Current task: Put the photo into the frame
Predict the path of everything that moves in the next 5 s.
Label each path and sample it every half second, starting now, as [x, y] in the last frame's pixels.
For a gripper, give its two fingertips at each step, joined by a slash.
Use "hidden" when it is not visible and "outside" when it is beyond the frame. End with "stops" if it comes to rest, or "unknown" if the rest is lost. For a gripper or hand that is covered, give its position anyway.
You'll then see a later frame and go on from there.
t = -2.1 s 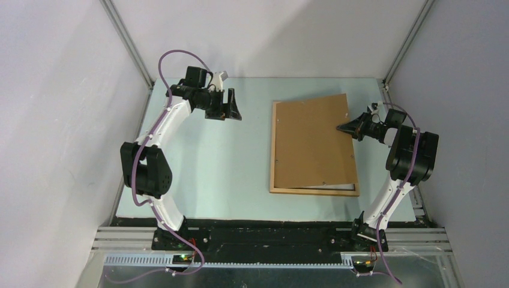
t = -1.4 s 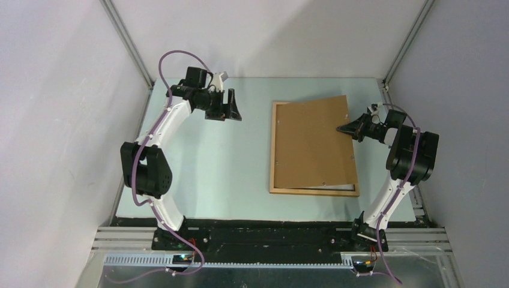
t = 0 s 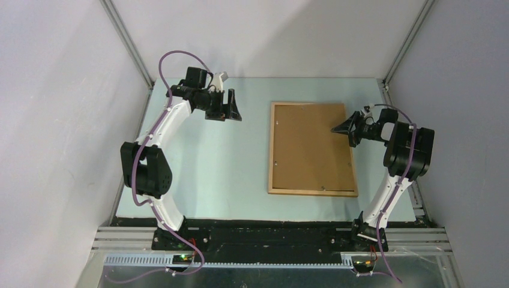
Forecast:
robot's left gripper: [225, 119]/[241, 119] [225, 120]/[240, 119] [224, 122]/[239, 121] [224, 122]/[239, 121] [223, 122]/[238, 122] [223, 122]/[238, 122] [223, 123]/[238, 123] [223, 122]/[238, 122] [221, 128]/[237, 128] stops
robot's right gripper: [331, 130]/[335, 139] [329, 130]/[337, 140] [329, 132]/[341, 140] [331, 135]/[346, 141] [328, 138]/[345, 141] [329, 140]/[347, 141] [329, 140]/[348, 141] [329, 137]/[348, 139] [339, 136]/[356, 138] [343, 141]/[353, 142] [343, 147]/[351, 147]

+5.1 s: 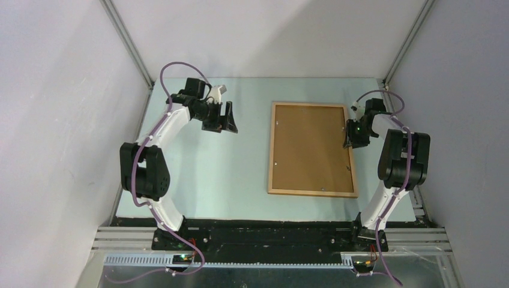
wooden picture frame: [311, 149] [300, 152] [284, 156] [276, 158] stops
brown backing board: [311, 149] [300, 152] [284, 156] [276, 158] stops
robot's left gripper: [221, 131]/[236, 131] [221, 135]/[236, 135] [219, 143]/[235, 144] [224, 152]/[237, 153] [229, 154]/[237, 154] [234, 154]/[238, 154] stops
robot's right gripper: [344, 147]/[351, 147] [337, 148]/[339, 148] [319, 150]/[321, 150] [308, 149]/[318, 149] [303, 154]/[314, 149] [298, 180]/[306, 170] [293, 201]/[297, 188] [289, 200]/[292, 188] stops

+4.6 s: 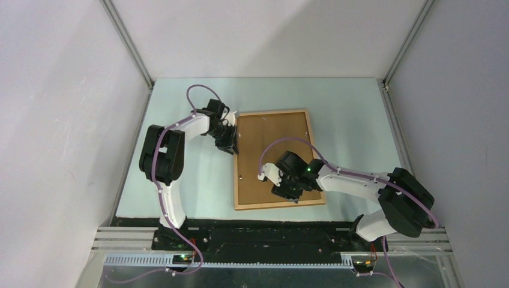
robot's right gripper: [288, 198]/[291, 187] [290, 198]/[293, 187] [289, 200]/[291, 187] [290, 202]/[292, 190] [289, 200]/[291, 192] [289, 199]/[290, 193] [290, 198]/[291, 191] [296, 195]/[297, 188] [295, 191]/[298, 179] [306, 163]/[317, 152] [312, 168]/[324, 159]

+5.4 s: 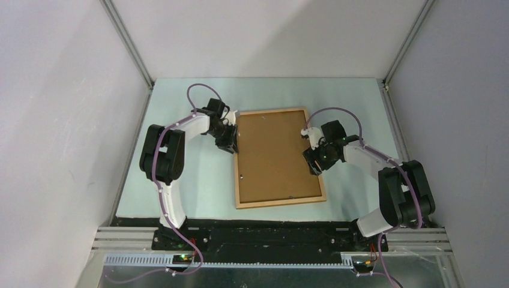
robot's right gripper: [311, 173]/[321, 165] [313, 173]/[320, 167] [315, 171]/[319, 168] [314, 171]/[320, 167] [312, 165]/[323, 158] [311, 138]/[323, 134] [308, 133]/[320, 132] [309, 135]/[320, 134] [310, 136]/[319, 135] [311, 136]/[318, 135] [314, 138]/[318, 138]

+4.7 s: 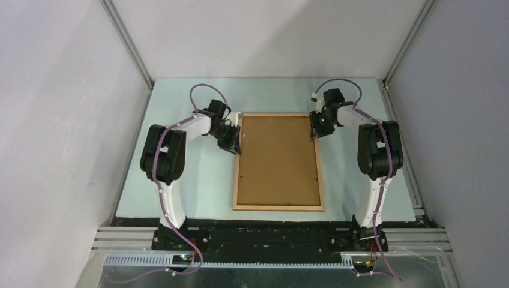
robot's left gripper: [238, 154]/[241, 154] [238, 154]/[241, 154] [238, 154]/[241, 154] [238, 154]/[241, 154] [238, 154]/[241, 154] [239, 154]/[241, 154] [236, 154]/[247, 155] [235, 139]/[250, 140] [234, 134]/[249, 134] stops
robot's right gripper: [312, 137]/[318, 137] [314, 139]/[319, 138] [317, 135]/[326, 135] [317, 146]/[325, 146] [314, 151]/[321, 151] [318, 151]/[319, 151] [320, 151]/[320, 151] [326, 159]/[326, 159] [321, 155]/[327, 155] [312, 156]/[319, 155] [317, 155]/[320, 155]

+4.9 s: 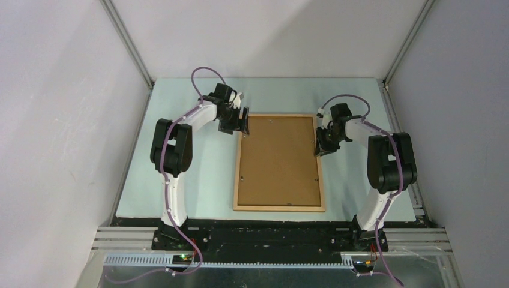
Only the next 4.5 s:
robot's left gripper: [234, 133]/[249, 134] [239, 134]/[252, 135] [240, 134]/[249, 135] [241, 135]/[248, 136] [241, 136]/[246, 137] [241, 137]/[245, 138] [237, 140]/[245, 140] [232, 149]/[248, 152] [237, 167]/[250, 173] [238, 168]/[251, 175]

